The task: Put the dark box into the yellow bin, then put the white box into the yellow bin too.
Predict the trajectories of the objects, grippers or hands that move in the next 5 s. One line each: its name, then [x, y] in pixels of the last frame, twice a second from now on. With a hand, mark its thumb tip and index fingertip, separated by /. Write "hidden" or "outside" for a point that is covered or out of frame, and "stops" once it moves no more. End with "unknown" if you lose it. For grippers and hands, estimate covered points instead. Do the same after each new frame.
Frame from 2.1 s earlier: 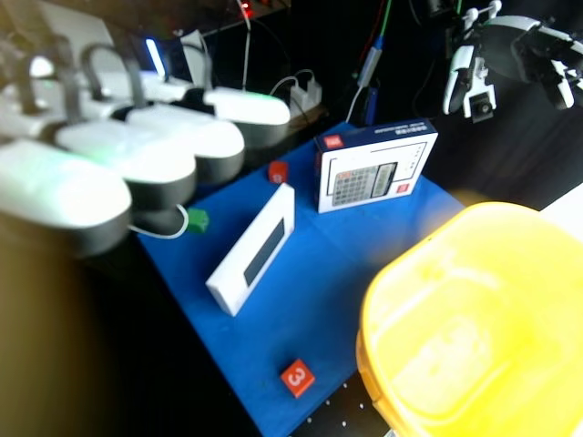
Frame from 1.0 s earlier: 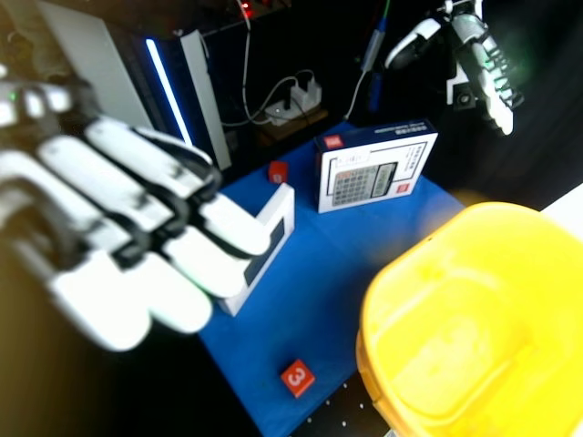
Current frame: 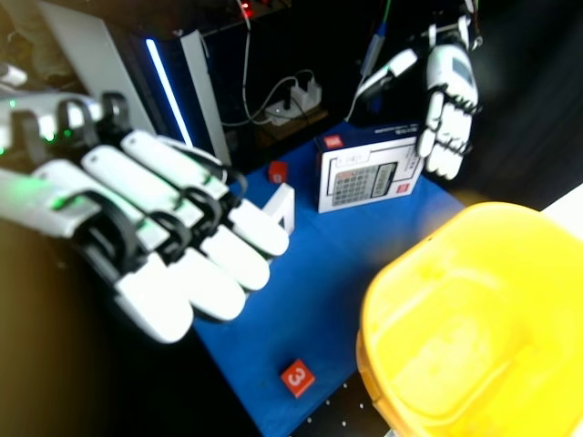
dark calculator box: [374, 166] [372, 165] [370, 164] [368, 164] [405, 130] [443, 97] [478, 81] [510, 92] [518, 173] [510, 302] [506, 379]
left robot hand: [221, 174]/[282, 247] [222, 174]/[281, 250] [223, 174]/[281, 254] [223, 175]/[280, 258] [233, 182]/[298, 253] [242, 189]/[315, 249] [253, 192]/[333, 242] [265, 188]/[349, 234] [274, 184]/[359, 224] [280, 180]/[365, 214] [278, 160]/[360, 182]
right robot hand: [358, 95]/[423, 154] [369, 103]/[413, 157] [379, 110]/[403, 159] [390, 118]/[394, 162] [425, 95]/[439, 125] [460, 71]/[485, 89] [493, 61]/[527, 69] [521, 73]/[562, 77] [520, 94]/[578, 87] [498, 120]/[581, 98] [486, 140]/[581, 100]

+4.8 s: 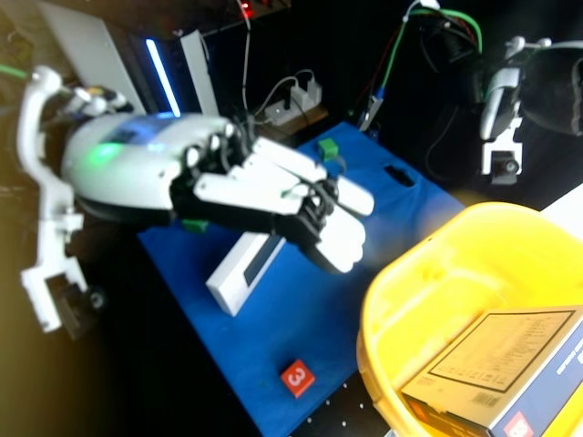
white box: [252, 249] [252, 249] [252, 249] [252, 249] [252, 249] [254, 245] [257, 241] [286, 213] [313, 186] [349, 208] [391, 263]
left robot hand: [284, 178]/[368, 208] [267, 134]/[348, 144] [258, 146]/[330, 151] [250, 180]/[318, 185] [240, 220]/[310, 226] [242, 228]/[297, 240] [246, 229]/[284, 247] [276, 196]/[321, 206] [304, 167]/[357, 168] [341, 182]/[418, 175] [385, 225]/[494, 210]
right robot hand: [486, 137]/[581, 105] [486, 144]/[581, 93] [473, 152]/[581, 106] [469, 133]/[581, 86] [471, 97]/[581, 41] [487, 71]/[581, 18] [507, 47]/[581, 0] [499, 58]/[581, 10] [499, 66]/[581, 15] [488, 78]/[581, 24] [468, 93]/[581, 37]

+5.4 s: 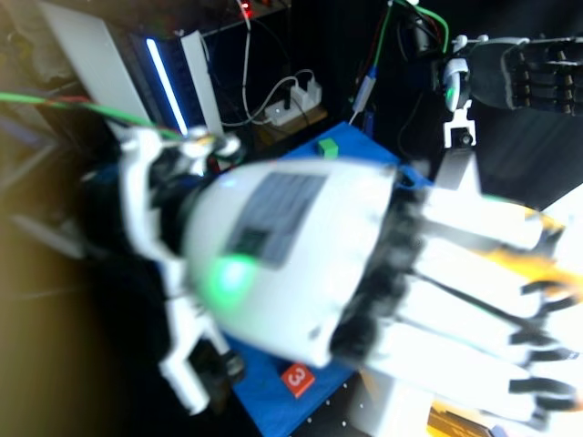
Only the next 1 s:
left robot hand: [421, 259]/[556, 239] [442, 208]/[581, 166] [414, 202]/[581, 166]

